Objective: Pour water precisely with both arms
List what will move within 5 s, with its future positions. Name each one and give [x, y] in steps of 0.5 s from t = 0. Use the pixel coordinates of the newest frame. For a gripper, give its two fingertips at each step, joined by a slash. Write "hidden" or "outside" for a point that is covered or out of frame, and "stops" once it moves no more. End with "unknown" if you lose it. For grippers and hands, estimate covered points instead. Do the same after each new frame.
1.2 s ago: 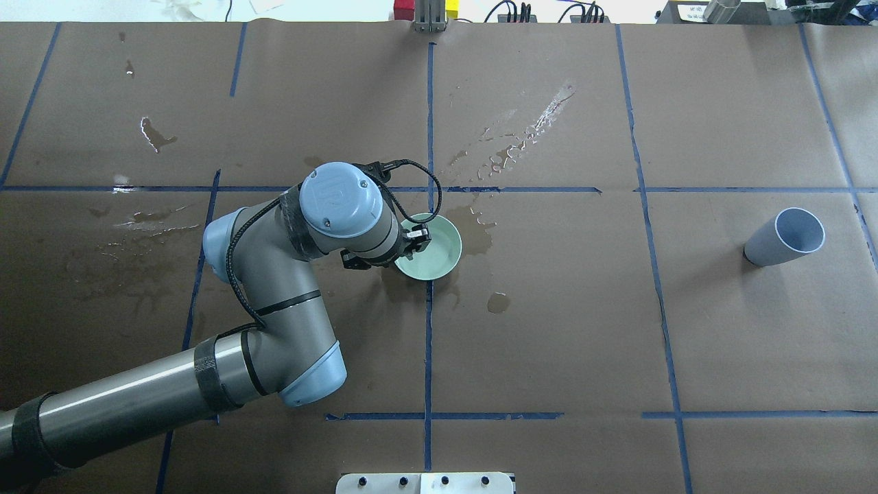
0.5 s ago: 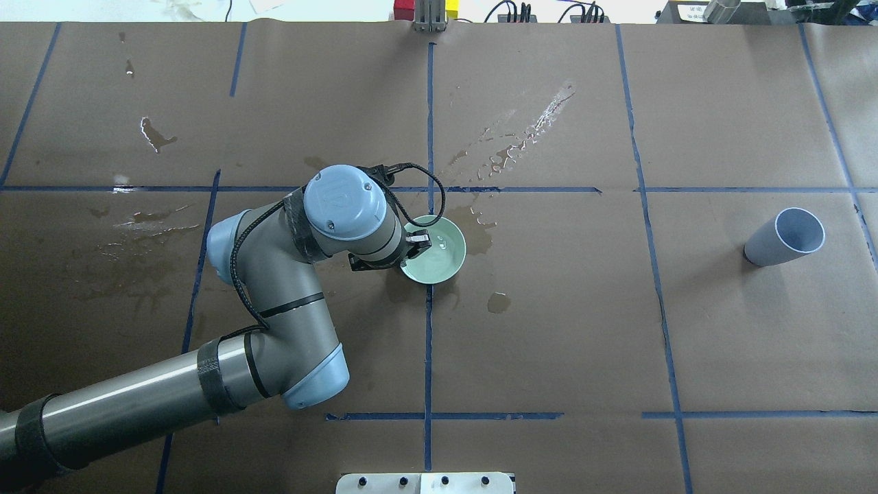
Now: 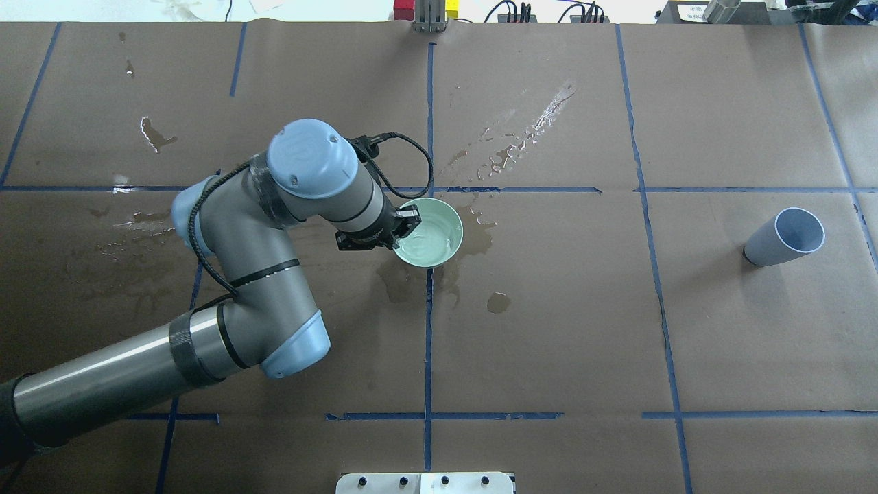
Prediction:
pale green bowl: [428, 232] [320, 207] [204, 194] [89, 210] [40, 227] [52, 226] [67, 236] [82, 246] [92, 252] stops
robot's left gripper: [378, 236]/[379, 236] [291, 204]/[293, 204] [170, 195]/[172, 195] [47, 205]/[48, 205] outside [16, 227]/[18, 227] [44, 243]/[45, 243] [55, 251]/[56, 251] [47, 248]/[72, 248] [22, 237]/[63, 242] outside

